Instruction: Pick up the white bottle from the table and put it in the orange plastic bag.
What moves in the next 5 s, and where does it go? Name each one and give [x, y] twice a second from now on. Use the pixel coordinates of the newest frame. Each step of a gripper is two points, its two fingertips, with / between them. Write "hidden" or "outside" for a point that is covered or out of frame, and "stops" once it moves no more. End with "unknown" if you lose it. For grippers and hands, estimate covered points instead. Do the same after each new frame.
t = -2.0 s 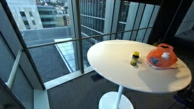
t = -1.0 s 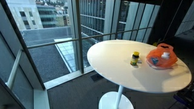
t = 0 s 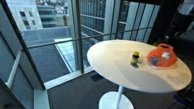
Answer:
gripper: [176, 39]/[167, 41] [167, 47]/[158, 49] [165, 48]/[157, 51] [162, 49]/[154, 52] [155, 50]/[147, 53] [149, 50]/[142, 53] [144, 51]/[137, 54] [141, 54]/[134, 56] [141, 57]/[134, 59] [140, 59]/[136, 60] [141, 56]/[137, 57]

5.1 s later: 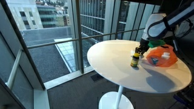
slim white bottle: [137, 55] [143, 52] [150, 48] [156, 49] [160, 48] [161, 49] [163, 49] [163, 49] [162, 50] [160, 51] [158, 51]
gripper: [141, 55]/[137, 56] [146, 51]/[142, 52] [154, 50]/[149, 51] [160, 51]/[155, 51] [165, 51]/[160, 51] [167, 51]/[162, 51] [167, 51]/[162, 51] [167, 51]/[162, 51] [166, 52]/[161, 52] [164, 52]/[159, 53] [162, 53]/[157, 53]

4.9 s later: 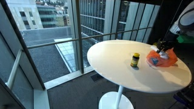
slim white bottle: [158, 51] [157, 51] [159, 50] [160, 48] [162, 47] [166, 47] [168, 50] [167, 51] [165, 52] [163, 55] [162, 58]
gripper: [162, 53]/[157, 53] [160, 53]/[156, 53] [160, 53]/[155, 52] [162, 50]/[157, 50] [166, 49]/[161, 48] [170, 50]/[165, 49] [171, 52]/[166, 51] [171, 54]/[165, 53] [169, 54]/[164, 54] [171, 54]/[162, 54] [173, 53]/[164, 53]

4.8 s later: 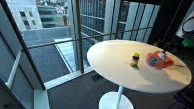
orange plastic bag: [159, 60] [159, 60] [159, 60] [159, 60] [159, 60] [159, 60] [159, 60] [159, 58] [159, 56] stops
gripper: [172, 54]/[162, 54] [174, 52]/[165, 52] [172, 51]/[163, 51] [169, 51]/[160, 51] [165, 52]/[159, 52] [162, 53]/[161, 53] [162, 52]/[161, 52] [162, 49]/[162, 49] [164, 44]/[164, 44] [166, 42]/[165, 42] [168, 43]/[162, 43]

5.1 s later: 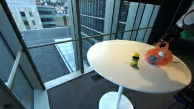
gripper: [168, 42]/[161, 43] [167, 40]/[158, 42] [160, 43]/[152, 45] [159, 49]/[153, 51] [162, 52]/[156, 54] [160, 52]/[155, 54] [157, 53]/[152, 56] [153, 55]/[151, 56] [152, 54]/[152, 54] [153, 50]/[152, 50] [154, 46]/[154, 46]

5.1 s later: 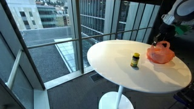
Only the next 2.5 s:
gripper: [154, 45]/[154, 45] [155, 43]/[154, 44] [157, 42]/[153, 43] [163, 40]/[157, 42] [172, 41]/[165, 43] [179, 42]/[172, 43]

